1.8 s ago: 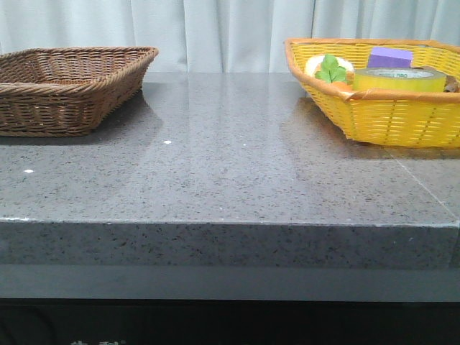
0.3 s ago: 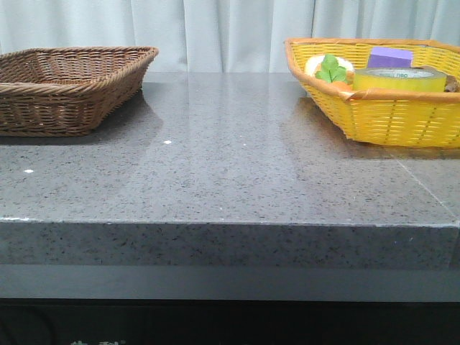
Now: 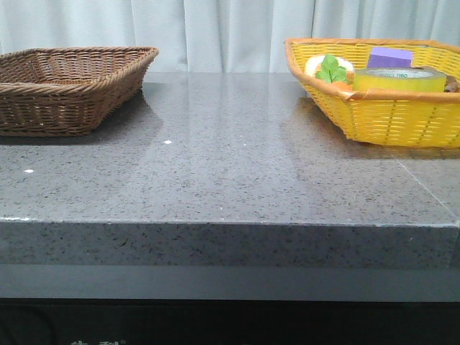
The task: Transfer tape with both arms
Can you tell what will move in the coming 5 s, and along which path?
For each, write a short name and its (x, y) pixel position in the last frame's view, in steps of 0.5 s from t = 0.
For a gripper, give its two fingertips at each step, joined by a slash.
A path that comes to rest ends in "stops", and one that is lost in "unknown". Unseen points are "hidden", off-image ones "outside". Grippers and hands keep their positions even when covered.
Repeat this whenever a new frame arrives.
yellow tape roll: (399, 96) (399, 96) (399, 96) (399, 96) (399, 96) (399, 96) (401, 73) (401, 15) (271, 3) (199, 90) (205, 112)
robot's right gripper: outside outside outside outside outside (425, 57)/outside (426, 92)/(442, 94) (437, 24)/(454, 26) (290, 3)/(305, 4) (225, 84)/(239, 81) (223, 113)/(249, 105)

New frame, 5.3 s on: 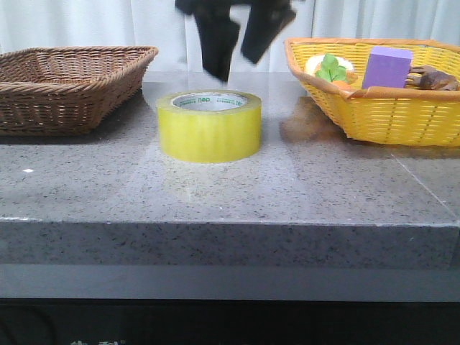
yellow tape roll: (209, 127) (209, 127) (209, 127) (209, 127) (209, 127) (209, 127) (207, 124) (205, 119) (160, 78) (84, 48) (42, 38)
robot's left gripper: outside outside outside outside outside (206, 69)/(241, 80) (215, 119)/(246, 133) (223, 124)/(233, 129) (220, 30)/(230, 33) (98, 3)/(108, 5) (66, 61)/(76, 62)
robot's right gripper: (221, 72)/(253, 64) outside outside outside stops

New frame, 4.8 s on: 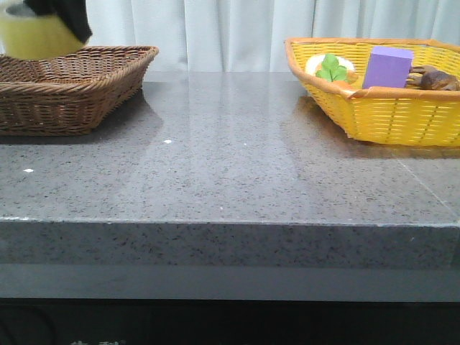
yellow tape roll: (40, 30) (44, 49) (48, 69) (52, 84) stops
robot's left gripper: (63, 30)/(73, 31) (70, 78)/(82, 79) (66, 66)/(90, 68) outside outside outside outside outside outside outside outside

